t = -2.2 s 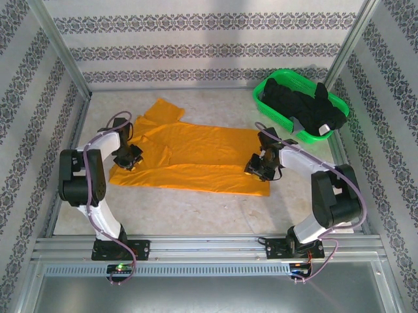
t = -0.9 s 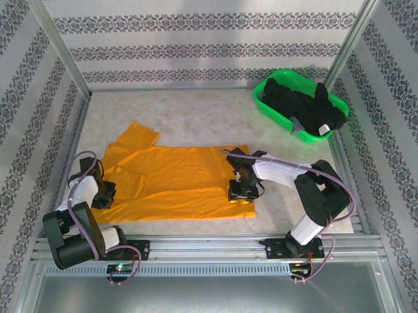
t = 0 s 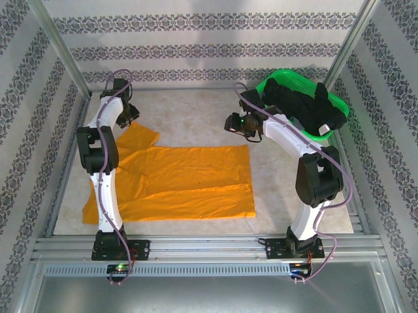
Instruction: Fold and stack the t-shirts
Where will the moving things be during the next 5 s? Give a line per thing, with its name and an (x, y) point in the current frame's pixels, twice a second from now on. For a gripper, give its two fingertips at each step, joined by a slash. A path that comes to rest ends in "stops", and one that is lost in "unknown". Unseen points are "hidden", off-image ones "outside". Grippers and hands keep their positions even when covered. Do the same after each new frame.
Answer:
orange t-shirt: (168, 179) (168, 179) (168, 179) (168, 179) (168, 179) (168, 180) (168, 182) (168, 190) (169, 195) stops
robot's left gripper: (126, 123)/(134, 118) (131, 127)/(139, 123) (133, 127)/(137, 125) (133, 133)/(133, 133) (133, 133)/(133, 133) (131, 132)/(131, 132) (123, 142)/(123, 142) (109, 170)/(109, 170) (101, 189)/(101, 189) (101, 194)/(101, 194) (106, 193)/(106, 193)
robot's right gripper: (227, 128)/(236, 131) (227, 131)/(236, 133) (228, 135)/(236, 138) (239, 137)/(247, 141) (243, 145)/(249, 147) (245, 145)/(245, 145) (245, 144)/(246, 144) (244, 155)/(245, 155) (249, 175)/(249, 175) (247, 184)/(252, 184) (241, 183)/(245, 184)

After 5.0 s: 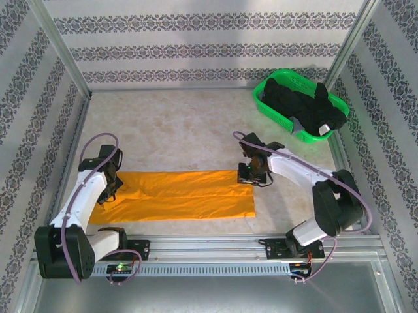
orange t-shirt: (170, 196) (173, 194) (187, 177) stops
robot's left gripper: (106, 193)/(106, 193) (122, 197)/(122, 197) (139, 181)/(139, 181) (139, 193)/(139, 193) (135, 197)/(146, 186) (142, 175)/(150, 168) (149, 179)/(156, 173) (157, 185)/(162, 181) (165, 188)/(170, 184) (163, 185)/(166, 183) (174, 188)/(175, 187)
robot's right gripper: (240, 183)/(245, 184) (243, 177)/(247, 178) (250, 148)/(255, 150) (243, 152)/(249, 154) (238, 156)/(244, 158) (215, 160)/(222, 162) (215, 160)/(222, 162) (215, 160)/(222, 162) (215, 161)/(222, 163) stops

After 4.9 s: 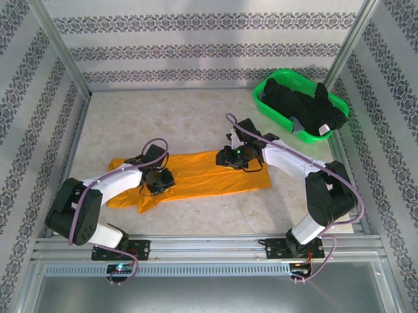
orange t-shirt: (189, 177) (189, 177) (189, 177) (189, 177) (189, 177) (189, 177) (189, 177) (189, 176) (191, 175) (193, 173) (196, 170)
robot's left gripper: (172, 187)/(174, 186) (168, 188)/(176, 183) (124, 191)/(130, 184) (128, 186)/(132, 181) (130, 186)/(130, 186) (126, 177)/(126, 176) (124, 166)/(124, 166) (122, 171)/(125, 168) (142, 187)/(146, 182) (148, 204)/(150, 199) (159, 160)/(161, 157)
robot's right gripper: (216, 164)/(223, 166) (217, 163)/(222, 165) (212, 161)/(218, 163) (202, 160)/(208, 162) (202, 160)/(207, 162) (202, 159)/(207, 161) (203, 158)/(208, 160) (208, 160)/(212, 162) (239, 156)/(243, 158) (245, 162)/(250, 162) (246, 187)/(251, 188)

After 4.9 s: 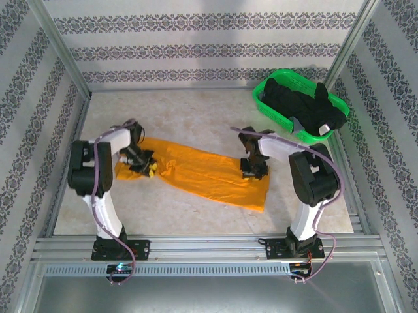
orange t-shirt: (194, 171) (205, 162) (212, 156) (212, 156) (212, 156) (212, 156) (212, 156) (212, 149) (212, 138) (211, 133) (211, 130)
robot's left gripper: (154, 174)/(156, 171) (187, 119)/(190, 115) (182, 125)/(187, 118) (184, 208)/(195, 202) (197, 217)/(205, 214) (189, 217)/(199, 213) (200, 220)/(200, 220) (198, 214)/(198, 214) (200, 158)/(200, 158) (200, 133)/(200, 133) (191, 135)/(198, 126)
robot's right gripper: (247, 180)/(252, 180) (222, 200)/(227, 202) (227, 183)/(236, 187) (233, 210)/(244, 212) (231, 214)/(240, 215) (232, 215)/(242, 216) (235, 218)/(237, 218) (232, 212)/(232, 212) (226, 159)/(226, 159) (227, 137)/(228, 137) (224, 126)/(233, 131)

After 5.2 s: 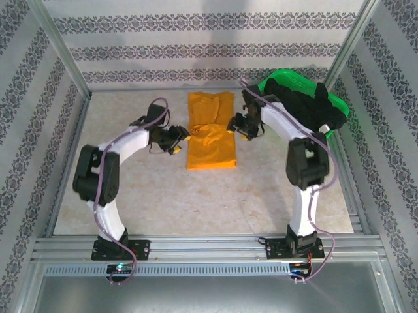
orange t-shirt: (211, 130) (211, 130) (211, 128) (212, 121) (209, 139) (208, 162) (208, 148) (209, 141) (209, 138) (205, 136) (184, 125)
robot's left gripper: (182, 147)/(190, 138) (192, 171)/(198, 162) (197, 165)/(198, 163) (196, 126)/(196, 126) (191, 180)/(191, 180) (189, 191)/(189, 191) (189, 140)/(189, 140) (188, 124)/(193, 115) (201, 163)/(207, 152) (211, 157)/(213, 145) (207, 144)/(207, 143)
robot's right gripper: (230, 132)/(240, 137) (230, 161)/(239, 166) (231, 164)/(234, 166) (234, 132)/(234, 132) (232, 177)/(232, 178) (233, 196)/(234, 196) (230, 139)/(231, 140) (224, 113)/(231, 118) (235, 133)/(243, 140) (235, 140)/(243, 149) (237, 144)/(245, 152)

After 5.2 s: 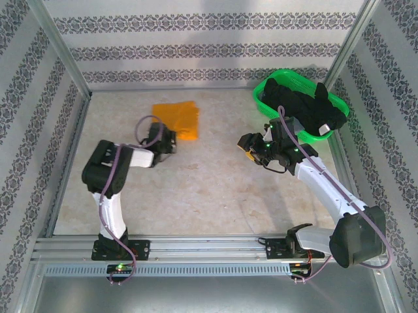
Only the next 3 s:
orange t-shirt: (175, 121) (120, 113) stops
robot's left gripper: (177, 134)/(177, 134) (121, 122)/(121, 122) (116, 131)/(119, 119) (114, 138)/(131, 121) (110, 171)/(134, 166) (111, 155)/(133, 149) (118, 145)/(141, 143)
robot's right gripper: (238, 145)/(245, 153) (230, 139)/(236, 146) (223, 130)/(229, 136) (247, 118)/(265, 128) (273, 154)/(297, 155) (275, 147)/(298, 149) (273, 142)/(295, 143)

